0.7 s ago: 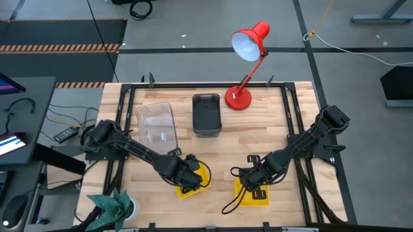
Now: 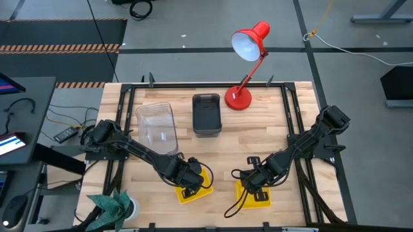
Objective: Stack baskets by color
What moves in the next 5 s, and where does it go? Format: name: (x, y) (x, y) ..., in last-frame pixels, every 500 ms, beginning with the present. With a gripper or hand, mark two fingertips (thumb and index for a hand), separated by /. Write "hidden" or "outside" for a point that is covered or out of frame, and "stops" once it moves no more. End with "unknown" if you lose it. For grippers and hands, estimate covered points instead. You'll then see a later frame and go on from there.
yellow basket: (194, 186) (195, 186) (192, 184) (193, 187) (196, 188) (204, 187) (210, 187) (214, 186) stops
yellow basket: (253, 194) (247, 186) (228, 180) (206, 180) (194, 185) (201, 185) (209, 185) (213, 186) stops
robot's left gripper: (189, 175)/(190, 179) (191, 170)/(193, 180) (191, 172)/(192, 181) (177, 167)/(178, 173) (171, 167)/(172, 172) (170, 167)/(172, 173) (171, 166)/(173, 172) (172, 164)/(174, 170) (183, 162)/(184, 168) (198, 166)/(198, 172) (200, 176)/(199, 182)
robot's right gripper: (250, 183)/(250, 183) (246, 178)/(246, 178) (226, 170)/(226, 170) (203, 168)/(203, 168) (190, 175)/(190, 175) (199, 174)/(199, 174) (210, 177)/(209, 177) (215, 177)/(213, 171) (222, 169)/(221, 164) (235, 162)/(234, 156) (247, 160)/(246, 154)

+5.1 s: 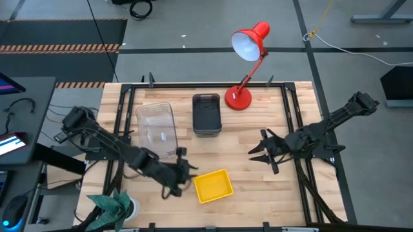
human hand: outside outside outside outside outside outside outside outside (0, 228)/(3, 217) (1, 211)/(15, 197) (1, 212)/(13, 199)
robot's left gripper: (199, 172)/(198, 178) (181, 146)/(181, 152) (164, 132)/(164, 137) (158, 128)/(158, 129) (161, 127)/(161, 127) (158, 140)/(158, 140) (157, 143)/(157, 144) stops
robot's right gripper: (249, 159)/(247, 153) (254, 157)/(252, 152) (256, 153)/(255, 148) (253, 142)/(253, 142) (251, 135)/(251, 135) (257, 130)/(257, 130) stops

